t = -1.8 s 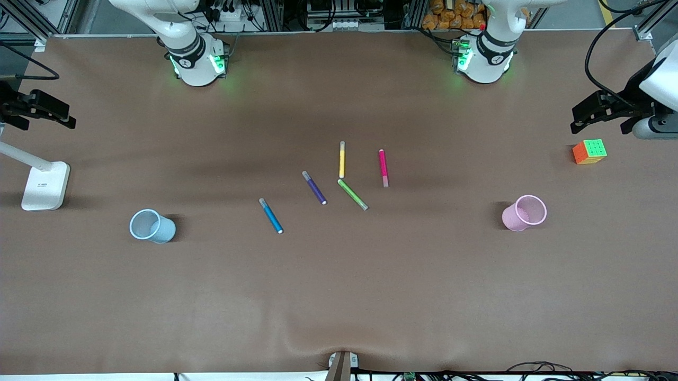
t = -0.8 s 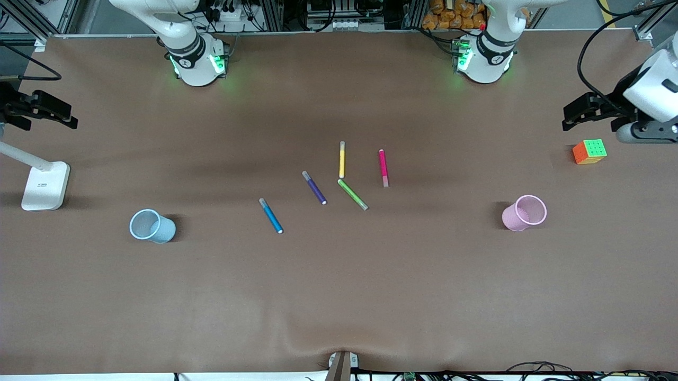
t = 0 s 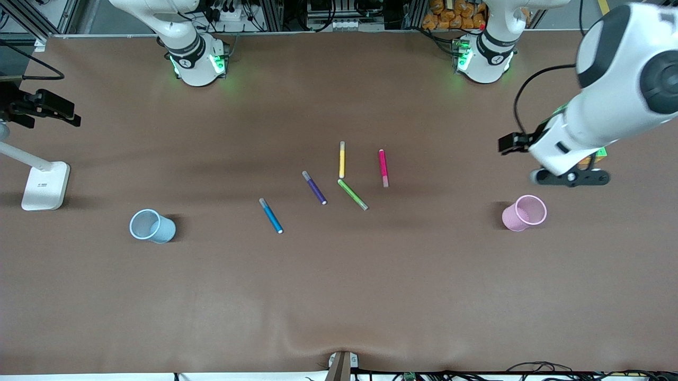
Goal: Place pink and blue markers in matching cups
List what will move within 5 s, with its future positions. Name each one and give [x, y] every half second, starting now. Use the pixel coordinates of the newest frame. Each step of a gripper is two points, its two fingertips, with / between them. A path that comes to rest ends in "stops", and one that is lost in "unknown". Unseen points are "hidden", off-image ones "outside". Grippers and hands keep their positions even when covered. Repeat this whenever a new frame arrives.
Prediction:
pink marker: [383, 168] [383, 168] [383, 168] [383, 168] [383, 168] hidden hidden [378, 169] [391, 171] [406, 173] hidden
robot's left gripper: [506, 152]/[546, 152] [474, 173]/[511, 170] [432, 181]/[466, 177] [394, 182]/[425, 177] [375, 186]/[403, 179] [370, 188]/[396, 180] [375, 187]/[393, 181] [382, 184]/[386, 183] [386, 186]/[390, 184] [421, 193]/[426, 192] [496, 220]/[501, 218]
robot's right gripper: [36, 127]/[79, 125] [38, 128]/[80, 126] [57, 135]/[98, 131] [129, 168]/[164, 159] [183, 191]/[214, 177] [210, 205]/[239, 190] [244, 208]/[270, 196] [251, 215]/[276, 202] [252, 214]/[276, 202] [252, 214]/[276, 201] [260, 213]/[274, 206]

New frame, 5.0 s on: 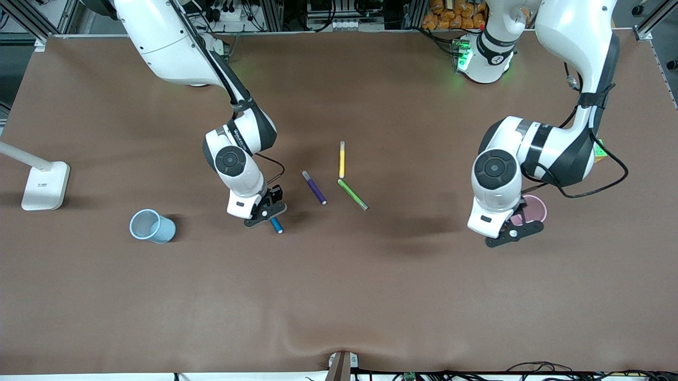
blue marker: [271, 216] [255, 218] [232, 217] [191, 206] [155, 198] [136, 205] [118, 212] [111, 219] [114, 223] hidden [148, 228]
robot's left gripper: [496, 220]/[502, 218] [539, 235]/[546, 233] [553, 240]/[559, 238] [543, 236]/[548, 234] [539, 236]/[546, 232] [529, 241]/[559, 229] [529, 244]/[567, 235] [536, 240]/[574, 235] [533, 208]/[572, 204] [543, 158]/[586, 155] [573, 121]/[617, 123]
robot's right gripper: [260, 213]/[274, 206] [260, 211]/[265, 209] [219, 209]/[224, 206] [171, 191]/[176, 188] [138, 189]/[142, 185] [101, 199]/[104, 193] [100, 214]/[101, 208] [105, 224]/[105, 218] [109, 229]/[109, 222] [110, 240]/[109, 211] [99, 240]/[109, 206]

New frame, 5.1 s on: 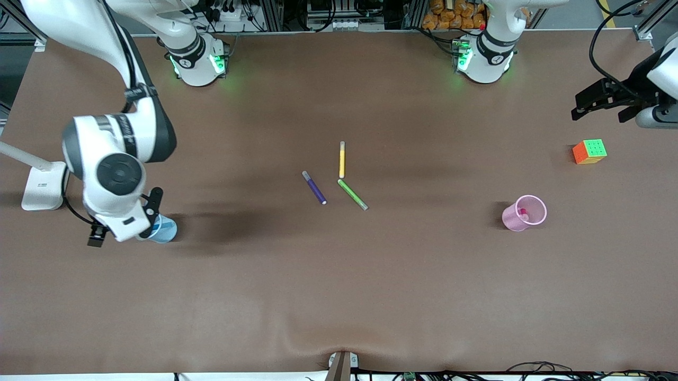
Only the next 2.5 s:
robot's left gripper: [575, 119]/[619, 120] [583, 113]/[630, 115] [582, 115]/[630, 116] [583, 117]/[631, 118] [586, 119]/[633, 117] [608, 120]/[655, 116]
robot's right gripper: [97, 239]/[108, 205] [86, 227]/[115, 198] [61, 200]/[103, 181] [67, 161]/[106, 154] [52, 150]/[90, 145] [33, 139]/[74, 134]

